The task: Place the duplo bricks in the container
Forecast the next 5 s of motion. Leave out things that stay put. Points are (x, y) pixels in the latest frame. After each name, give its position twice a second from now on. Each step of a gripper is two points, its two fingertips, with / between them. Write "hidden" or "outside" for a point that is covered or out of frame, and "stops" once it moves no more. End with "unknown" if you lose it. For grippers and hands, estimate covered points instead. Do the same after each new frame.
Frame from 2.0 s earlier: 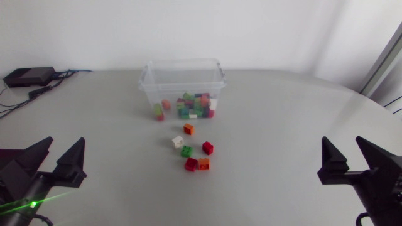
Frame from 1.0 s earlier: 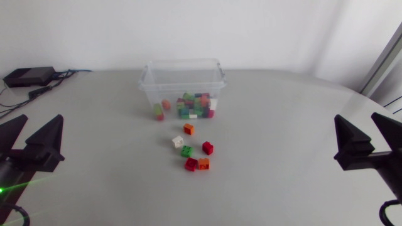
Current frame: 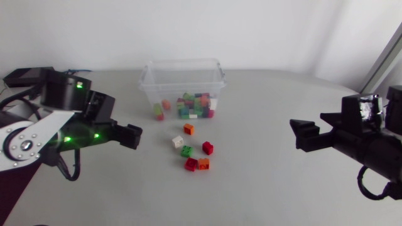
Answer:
red duplo brick: (208, 148) (208, 148) (208, 148) (208, 148) (208, 148) (208, 148) (213, 139) (217, 130) (220, 125) (221, 124) (221, 113)
robot's left gripper: (117, 126)/(143, 135) (144, 131)/(162, 146) (162, 135)/(175, 148) (171, 139)/(180, 149) (171, 144)/(176, 150) (165, 118)/(170, 122) (170, 134)/(179, 145) (173, 142)/(182, 156) (176, 135)/(185, 148) (173, 133)/(182, 145) (179, 142)/(184, 149)
robot's right gripper: (286, 125)/(318, 119) (274, 141)/(300, 130) (254, 151)/(273, 136) (234, 151)/(250, 135) (211, 154)/(226, 140) (206, 150)/(220, 138) (206, 156)/(215, 147) (210, 145)/(215, 141) (219, 129)/(224, 126) (220, 129)/(224, 126) (221, 123)/(226, 120)

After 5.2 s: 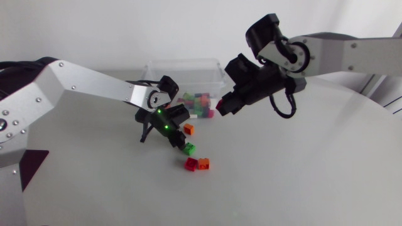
white duplo brick: hidden hidden (163, 95) (158, 69) (159, 82) (162, 105) (163, 106) (163, 106) hidden hidden hidden
red duplo brick: (221, 105) (209, 83) (198, 61) (189, 100) (187, 109) stops
orange duplo brick: (203, 164) (203, 164) (203, 164) (203, 164) (203, 164) (203, 164) (203, 164) (203, 164) (208, 163) (215, 159) (221, 153)
robot's left gripper: (180, 143)/(184, 148) (174, 127)/(177, 131) (165, 95)/(169, 98) (156, 65)/(161, 67) (163, 59)/(169, 60) (164, 66)/(180, 72) (157, 107)/(167, 125) (170, 127)/(174, 149) (180, 138)/(178, 162) (190, 139)/(183, 161) (192, 145)/(183, 162)
robot's right gripper: (220, 111)/(224, 108) (207, 79)/(212, 77) (196, 65)/(201, 63) (194, 77)/(209, 71) (194, 66)/(215, 56) (200, 141)/(212, 123) (203, 183)/(206, 161) (203, 180)/(206, 160) (205, 175)/(206, 169) (217, 166)/(218, 159) (226, 165)/(227, 157)

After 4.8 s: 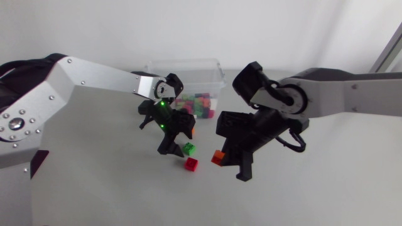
red duplo brick: (187, 109) (187, 109) (187, 109) (187, 109) (187, 109) (186, 110) (185, 108) (182, 104) (180, 100) (182, 116) (182, 116)
green duplo brick: (189, 149) (190, 151) (178, 148) (168, 111) (166, 71) (173, 57) hidden hidden hidden (172, 116) (172, 116)
orange duplo brick: (219, 158) (225, 145) (212, 99) (200, 75) (196, 87) (195, 97) hidden hidden hidden hidden hidden
robot's left gripper: (191, 141)/(182, 160) (189, 151)/(185, 158) (177, 148)/(174, 155) (165, 114)/(164, 122) (167, 73)/(170, 79) (169, 58)/(174, 62) (166, 61)/(180, 69) (153, 86)/(170, 97) (156, 110)/(171, 124) (159, 86)/(176, 100) (131, 39)/(156, 58)
robot's right gripper: (221, 168)/(222, 160) (228, 155)/(229, 148) (212, 108)/(215, 103) (197, 83)/(201, 79) (192, 75)/(197, 71) (194, 71)/(212, 62) (193, 128)/(208, 111) (192, 173)/(203, 152) (188, 178)/(197, 158) stops

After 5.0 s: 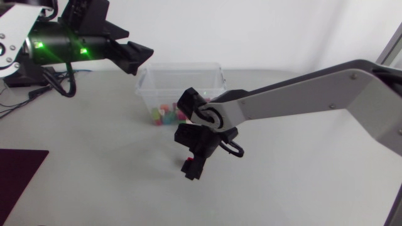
red duplo brick: (191, 164) hidden (197, 160) (219, 127) (224, 125) (231, 121) (223, 78) (203, 68) (196, 61) (199, 102) (200, 102)
orange duplo brick: hidden (188, 129) hidden (188, 129) (188, 129) hidden hidden (154, 126) (144, 107) (143, 63) (160, 52)
robot's left gripper: (131, 39)/(156, 58) (138, 106)/(156, 125) (154, 131)/(168, 147) (173, 132)/(189, 146) (181, 133)/(196, 143) (188, 133)/(195, 137) (171, 148)/(177, 152) (149, 130)/(156, 135) (141, 112)/(149, 117) (140, 70)/(147, 74) (156, 55)/(164, 58)
robot's right gripper: (189, 177)/(198, 157) (189, 175)/(197, 158) (199, 166)/(202, 159) (219, 136)/(224, 129) (224, 135)/(229, 127) (229, 130)/(234, 122) (220, 87)/(226, 81) (200, 75)/(207, 71) (192, 67)/(199, 63) (187, 73)/(203, 64) (199, 60)/(221, 49)

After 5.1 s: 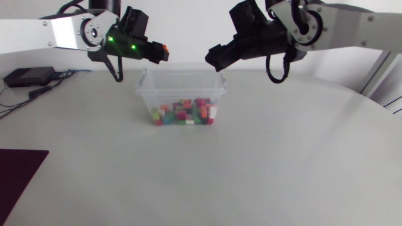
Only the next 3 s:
orange duplo brick: (163, 50) (168, 105) stops
robot's left gripper: (161, 55)/(168, 58) (156, 56)/(176, 63) (110, 42)/(137, 50) (70, 48)/(104, 56) (45, 70)/(84, 78) (35, 98)/(75, 106) (44, 127)/(81, 131)
robot's right gripper: (204, 63)/(226, 51) (224, 60)/(249, 47) (262, 53)/(296, 40) (290, 66)/(330, 51) (310, 78)/(355, 64) (316, 107)/(359, 96) (315, 132)/(354, 128)

